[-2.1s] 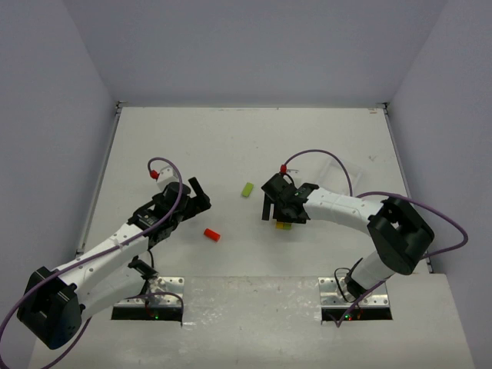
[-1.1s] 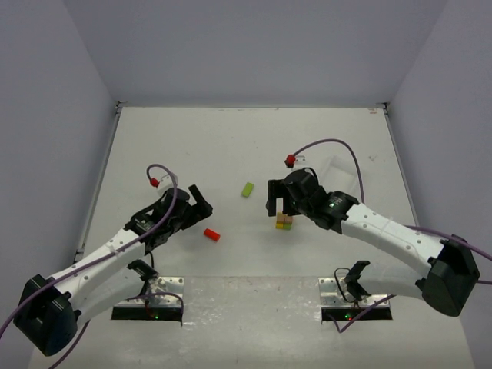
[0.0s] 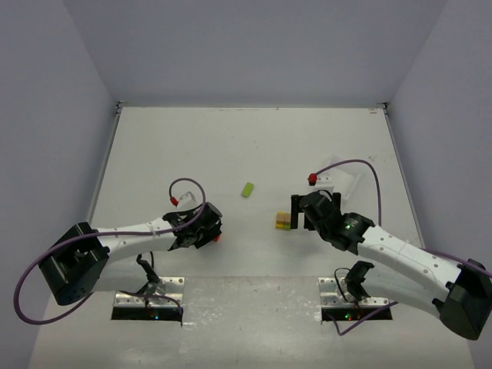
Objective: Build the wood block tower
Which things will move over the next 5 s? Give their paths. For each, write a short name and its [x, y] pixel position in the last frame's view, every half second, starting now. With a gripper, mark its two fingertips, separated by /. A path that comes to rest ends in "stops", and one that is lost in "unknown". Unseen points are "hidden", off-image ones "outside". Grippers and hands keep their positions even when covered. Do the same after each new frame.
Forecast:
red cylinder block: [213, 235] [223, 227] [253, 221] [255, 227] [255, 228] [275, 218] [289, 212] [290, 214] [287, 217] stops
robot's left gripper: [210, 237]/[217, 233] [225, 220]/[229, 220] [255, 226]/[256, 230] [257, 230]/[257, 234] [257, 227]/[257, 231] [245, 204]/[259, 226] [213, 201]/[238, 204] [206, 204]/[231, 204] stops
robot's right gripper: [293, 215]/[320, 214] [289, 217]/[315, 216] [261, 223]/[281, 216] [255, 228]/[263, 224] [256, 225]/[259, 224] [272, 212]/[276, 210] [291, 206]/[295, 205] [287, 208]/[292, 207] [285, 211]/[290, 209] stops

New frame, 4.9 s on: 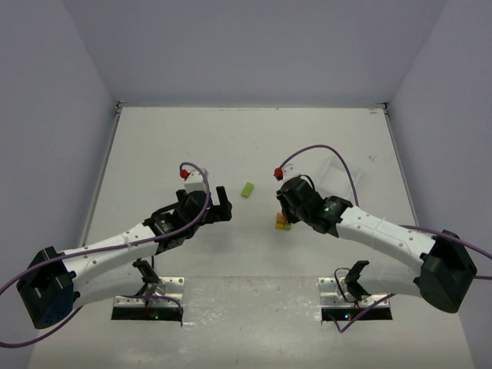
green half-round block: [248, 189] [248, 189] [248, 189] [248, 189] [248, 189] hidden hidden [251, 188] [250, 208] [248, 214] [255, 208]
robot's left gripper: [204, 205]/[230, 205] [204, 205]/[230, 205] [204, 205]/[230, 205] [205, 205]/[230, 205] [228, 195]/[250, 201] [238, 191]/[255, 198] [246, 191]/[250, 193] [245, 195]/[249, 197] [249, 209]/[250, 213] [247, 217]/[247, 221] [242, 203]/[245, 228]
robot's right gripper: [283, 211]/[288, 210] [282, 212]/[287, 210] [282, 212]/[287, 210] [275, 214]/[294, 207] [270, 202]/[295, 196] [283, 213]/[309, 210] [287, 211]/[313, 209] [282, 214]/[307, 209] [252, 221]/[265, 200] [245, 220]/[249, 207] [250, 210]/[252, 206]

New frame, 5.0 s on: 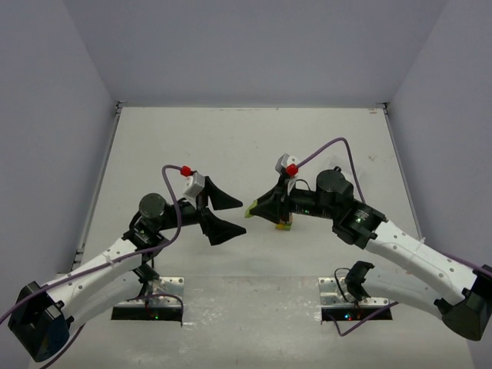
green half-round block: [252, 208] [288, 202] hidden [336, 243] [331, 241] [325, 239] [325, 239] [325, 239] [325, 221] [314, 183] [288, 196]
robot's left gripper: [242, 203]/[245, 228] [222, 189]/[237, 206] [214, 186]/[233, 198] [212, 188]/[232, 198] [211, 188]/[232, 198] stops
robot's right gripper: [250, 210]/[252, 206] [305, 205]/[310, 205] [334, 232]/[340, 233] [332, 241]/[337, 242] [324, 236]/[329, 237] [314, 230]/[333, 235] [318, 237]/[329, 240] [322, 238]/[326, 239] [323, 220]/[328, 221] [310, 185]/[315, 184] [288, 201]/[291, 197]

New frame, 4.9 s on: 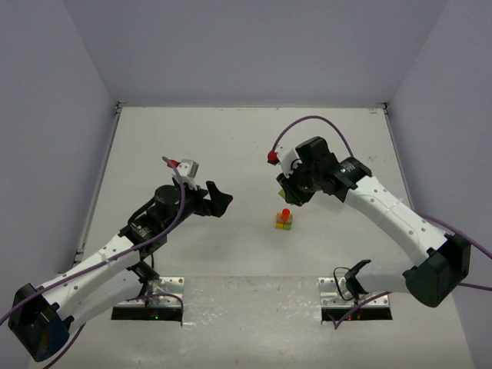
green half-round block: [288, 195] [287, 202] [286, 208] stops
robot's left gripper: [209, 190]/[231, 196] [209, 190]/[231, 196] [209, 191]/[232, 197] [209, 190]/[231, 197] [210, 190]/[232, 197] [210, 190]/[233, 197] [211, 191]/[233, 198] [211, 191]/[233, 198] [211, 191]/[233, 198] [211, 190]/[233, 198] [200, 185]/[224, 187]
robot's right gripper: [287, 199]/[290, 196] [287, 206]/[290, 202] [287, 211]/[289, 207] [287, 214]/[288, 209] [286, 216]/[288, 211] [286, 213]/[287, 209] [285, 213]/[286, 207] [285, 214]/[287, 208] [284, 217]/[289, 204] [283, 216]/[292, 191] [321, 179]/[349, 176]

